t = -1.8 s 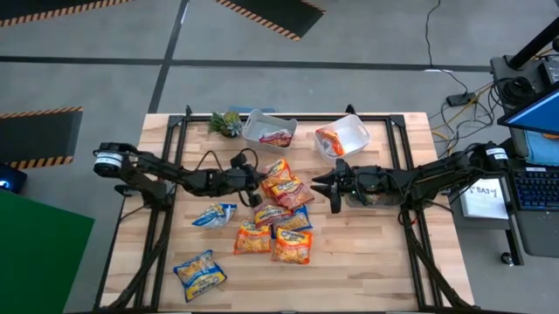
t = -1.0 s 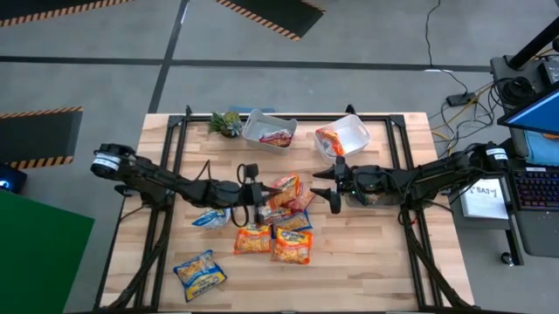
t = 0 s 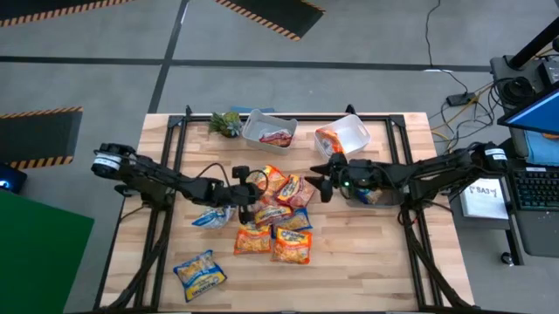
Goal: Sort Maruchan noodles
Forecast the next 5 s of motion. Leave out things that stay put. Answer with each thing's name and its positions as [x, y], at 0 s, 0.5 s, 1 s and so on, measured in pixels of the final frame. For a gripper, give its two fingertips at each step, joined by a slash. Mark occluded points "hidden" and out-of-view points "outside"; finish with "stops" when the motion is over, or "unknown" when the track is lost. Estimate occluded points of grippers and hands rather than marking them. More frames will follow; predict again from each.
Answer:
orange ramen packet: [271, 181] [270, 181] [270, 181] [270, 182] [271, 184] [270, 187] [280, 174] [330, 136] [356, 129] [351, 137] [355, 134]
robot's left gripper: [263, 191]/[263, 191] [260, 188]/[260, 188] [256, 189]/[256, 189] [258, 191]/[258, 191] [259, 192]/[259, 192] [258, 191]/[258, 191] [256, 176]/[256, 176] [248, 163]/[248, 163] stops
robot's right gripper: [305, 176]/[309, 168] [287, 173]/[293, 166] [278, 171]/[285, 165] [272, 178]/[281, 170] [265, 189]/[270, 182] [268, 185]/[268, 184] [279, 175]/[279, 174] [335, 135]/[336, 134] [356, 124]/[357, 124] [351, 130]/[352, 129] [357, 126]/[359, 123]

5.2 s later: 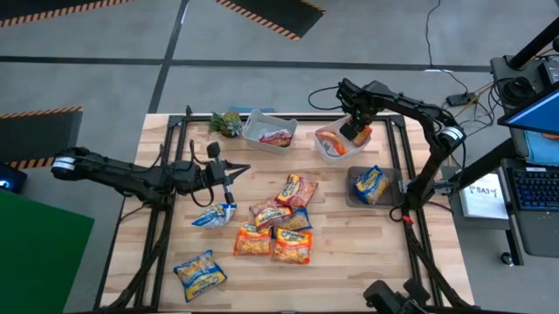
dark red ramen packet: [297, 191] [297, 191] [297, 191] [297, 191] [297, 191] [296, 191] [291, 192] [287, 193] [283, 195] stops
robot's left gripper: [250, 166]/[250, 166] [250, 166]/[250, 166] [251, 167]/[251, 167] [256, 171]/[256, 171] [259, 172]/[259, 172] [259, 172]/[259, 172] [259, 172]/[259, 172] [267, 177]/[268, 185] [284, 188]/[285, 203] [286, 191]/[286, 195] [285, 190]/[285, 190]
robot's right gripper: [359, 126]/[362, 123] [358, 130]/[361, 127] [356, 130]/[363, 124] [343, 126]/[351, 120] [315, 186]/[315, 174] [313, 202]/[313, 190] [301, 198]/[301, 190] [291, 192]/[291, 191] [286, 189]/[286, 188] stops

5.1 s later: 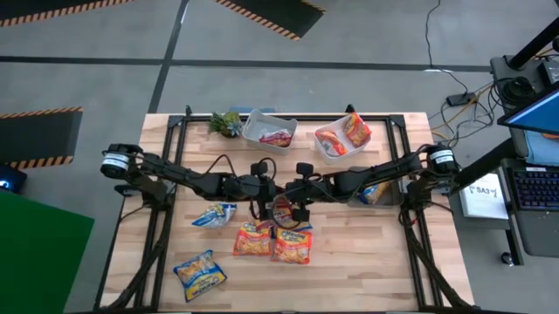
dark red ramen packet: [282, 196] [282, 196] [277, 163] [268, 126] [264, 118] [268, 126] [267, 128] [264, 127] stops
robot's left gripper: [285, 190]/[285, 190] [285, 189]/[285, 190] [276, 163]/[276, 163] [257, 119]/[257, 119] [258, 108]/[258, 108] [262, 110]/[262, 111] [258, 110]/[258, 110] [256, 109]/[256, 109] [253, 106]/[256, 109] [251, 104]/[256, 109] [253, 109]/[257, 115]
robot's right gripper: [285, 193]/[286, 190] [285, 195]/[287, 184] [304, 183]/[307, 169] [313, 182]/[317, 169] [315, 184]/[319, 172] [315, 185]/[319, 172] [316, 186]/[320, 173] [316, 185]/[320, 173] [316, 185]/[320, 173] [316, 186]/[321, 174] [319, 189]/[324, 179]

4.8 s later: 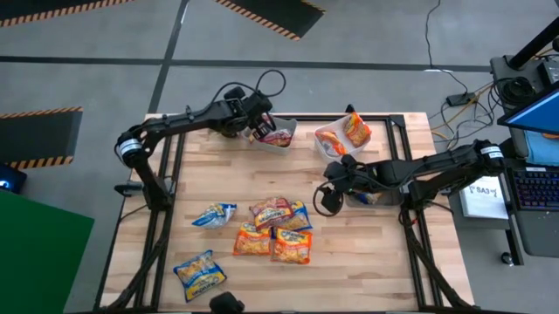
blue and white ramen packet: [215, 215] [215, 215] [215, 215] [215, 215] [215, 215] [213, 215] [231, 212] [249, 208] [266, 205] [273, 205] [277, 203]
robot's left gripper: [252, 107]/[256, 113] [254, 117]/[257, 123] [259, 142]/[261, 149] [248, 184]/[249, 192] [222, 200]/[227, 211] [218, 202]/[223, 215] [219, 207]/[220, 212] [242, 200]/[242, 200] [266, 197]/[266, 197] [273, 194]/[273, 194] [273, 189]/[273, 191]
robot's right gripper: [318, 188]/[323, 177] [319, 192]/[324, 181] [320, 201]/[324, 190] [317, 203]/[321, 192] [316, 203]/[320, 192] [317, 204]/[321, 192] [317, 206]/[321, 194] [310, 208]/[313, 196] [283, 205]/[286, 188] [275, 200]/[278, 185] [279, 194]/[279, 193]

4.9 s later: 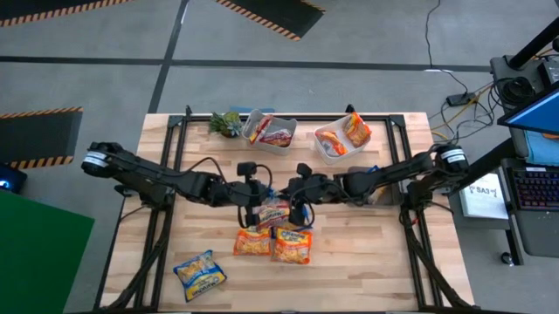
blue and white ramen packet: [273, 205] [287, 198] [325, 188] [365, 178] [359, 184] stops
robot's left gripper: [273, 191]/[273, 192] [271, 177]/[272, 186] [268, 170]/[269, 179] [266, 161]/[268, 170] [263, 159]/[265, 168] [263, 159]/[265, 168] [263, 161]/[265, 169] [262, 185]/[263, 194] [253, 202]/[254, 210] stops
robot's right gripper: [277, 194]/[278, 193] [295, 190]/[295, 190] [339, 173]/[339, 173] [379, 170]/[379, 170] [360, 180]/[361, 180] [356, 183]/[360, 183] [353, 183]/[362, 180] [346, 180]/[355, 175] [309, 193]/[312, 181] [283, 214]/[282, 201] [273, 223]/[271, 211]

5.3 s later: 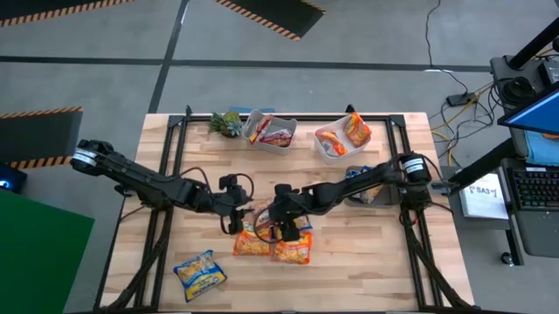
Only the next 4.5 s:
dark red ramen packet: [270, 212] [273, 200] [276, 188] [282, 150] [284, 128] [275, 127] stops
robot's left gripper: [253, 201]/[254, 209] [261, 191]/[262, 199] [257, 178]/[258, 187] [244, 164]/[247, 173] stops
robot's right gripper: [273, 224]/[271, 212] [272, 215]/[272, 214] [274, 197]/[274, 197] [283, 148]/[283, 148] [291, 118]/[291, 118] [281, 118]/[281, 118] [279, 116]/[279, 116] [280, 120]/[281, 119] [280, 117]/[286, 114] [278, 146]/[282, 141]

